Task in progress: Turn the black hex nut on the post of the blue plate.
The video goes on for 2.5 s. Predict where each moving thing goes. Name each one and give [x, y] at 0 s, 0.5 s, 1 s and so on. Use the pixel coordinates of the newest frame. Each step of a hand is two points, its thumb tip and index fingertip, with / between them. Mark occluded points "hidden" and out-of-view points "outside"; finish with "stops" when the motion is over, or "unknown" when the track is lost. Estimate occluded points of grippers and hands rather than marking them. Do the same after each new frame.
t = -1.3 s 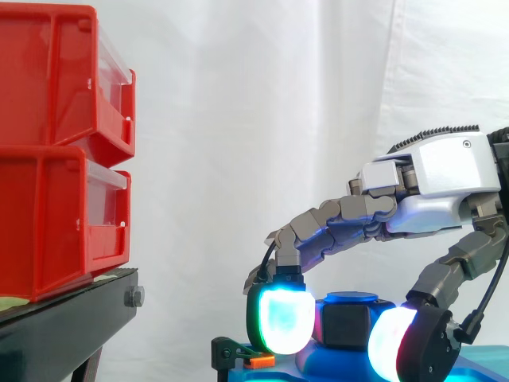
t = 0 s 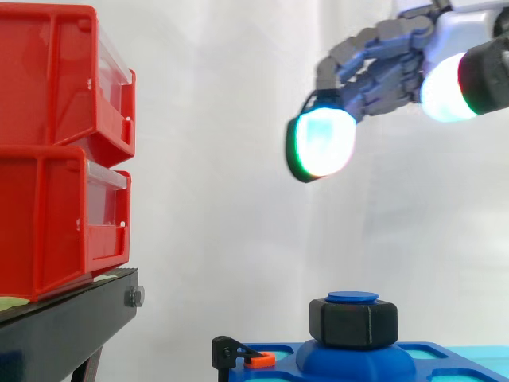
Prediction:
five-fingered robot hand: [436, 99]/[323, 162] [482, 114]/[436, 166] [507, 127]/[506, 169] [507, 131]/[507, 169] stops

